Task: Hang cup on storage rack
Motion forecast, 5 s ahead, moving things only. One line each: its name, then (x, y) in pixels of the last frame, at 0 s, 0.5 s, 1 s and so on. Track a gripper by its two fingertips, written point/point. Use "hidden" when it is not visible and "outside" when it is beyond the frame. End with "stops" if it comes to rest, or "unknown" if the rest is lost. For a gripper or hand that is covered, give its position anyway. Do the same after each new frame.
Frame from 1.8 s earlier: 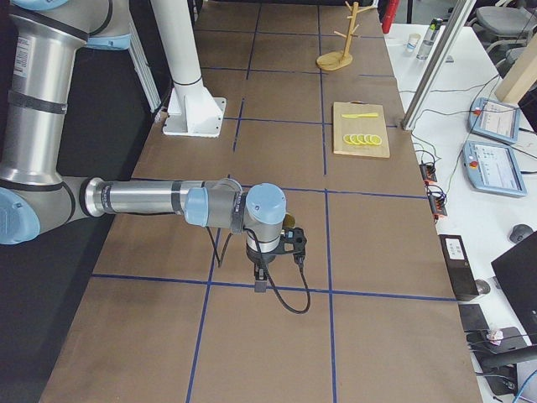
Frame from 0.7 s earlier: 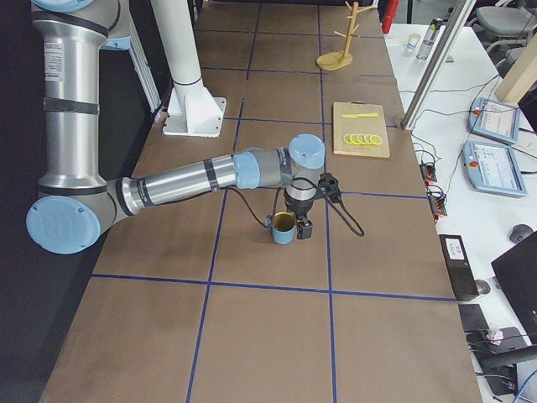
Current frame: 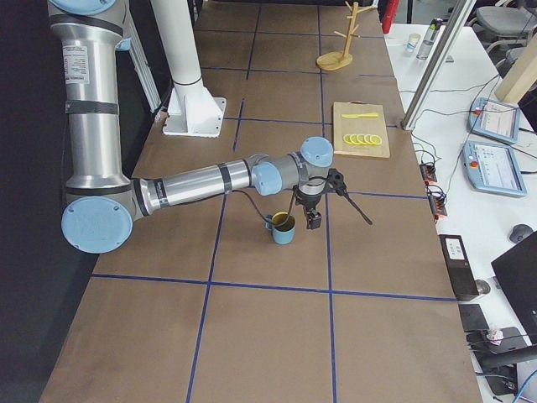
blue cup with yellow interior: (283, 228) (283, 228) (283, 228) (283, 228) (289, 212) (296, 180) (302, 139) (293, 121) (290, 118) (287, 115) (284, 113)
robot's right gripper: (299, 206)/(309, 227) (291, 219)/(300, 241) (286, 225)/(294, 245) (288, 234)/(289, 238) (292, 223)/(292, 224) (305, 183)/(305, 184) (304, 144)/(304, 145) (293, 124)/(293, 125) (290, 115)/(290, 116) (282, 117)/(282, 118) (282, 114)/(281, 120)

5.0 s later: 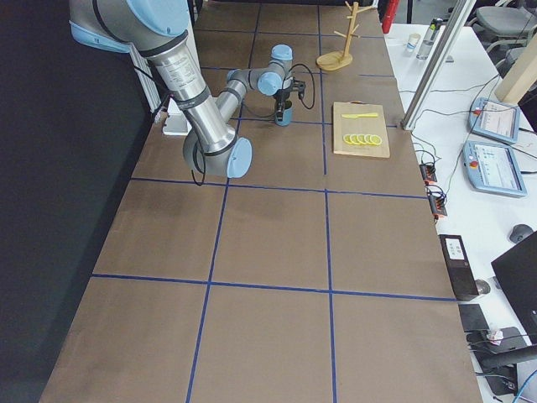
robot's left gripper: outside outside outside outside outside outside (320, 2)/(311, 7) (315, 24)/(305, 29) (310, 51)/(297, 56) (295, 78)/(280, 84) (288, 95)/(272, 101)
robot's right gripper: (281, 115)/(281, 121) (293, 96)/(292, 111) (309, 107)/(311, 123) (318, 156)/(328, 175) (301, 215)/(313, 239) (270, 253)/(274, 282) (268, 254)/(273, 284) (271, 253)/(276, 282) stops

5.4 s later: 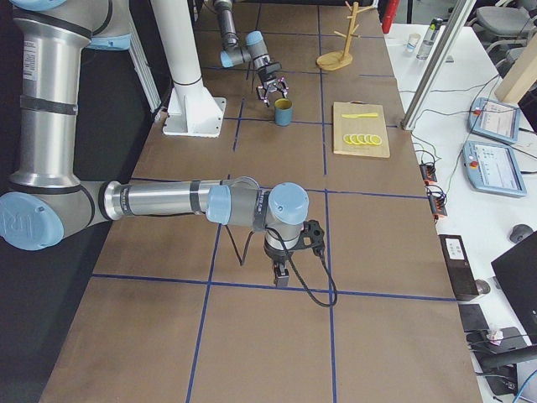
blue cup with yellow interior: (284, 113) (283, 113) (283, 113) (284, 110) (293, 101) (310, 86) (325, 71) (332, 55) (338, 39) (343, 25) (345, 19)
robot's left gripper: (287, 101)/(271, 107) (285, 105)/(271, 111) (282, 109)/(275, 112) (281, 108)/(277, 109) (286, 101)/(283, 102) (301, 90)/(300, 90) (318, 71)/(319, 69) (332, 46)/(335, 43) (338, 28)/(341, 25) (340, 18)/(343, 15) (341, 12)/(344, 8)

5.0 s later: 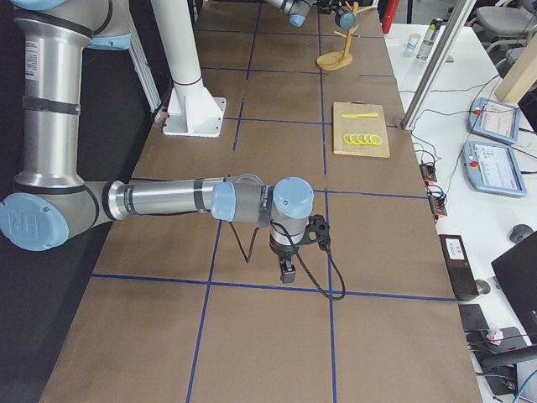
robot's left gripper: (341, 12)/(344, 9) (343, 10)/(345, 6) (339, 11)/(341, 7) (339, 13)/(342, 9) (341, 16)/(343, 13) (342, 19)/(346, 13) (338, 21)/(349, 5) (336, 11)/outside (331, 9)/outside (335, 1)/outside (339, 2)/(338, 0)

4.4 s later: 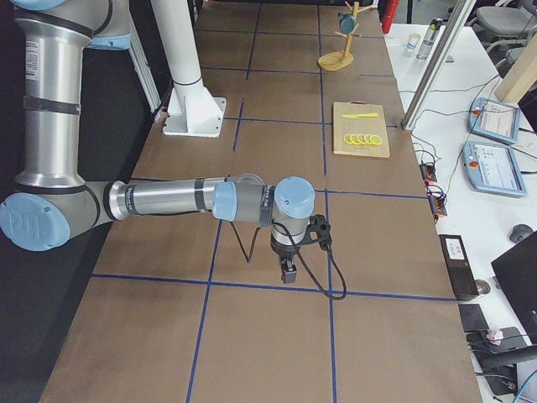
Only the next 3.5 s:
robot's left gripper: (335, 1)/outside (338, 2)/outside (342, 0)/(338, 4) outside/(333, 2) outside outside outside outside

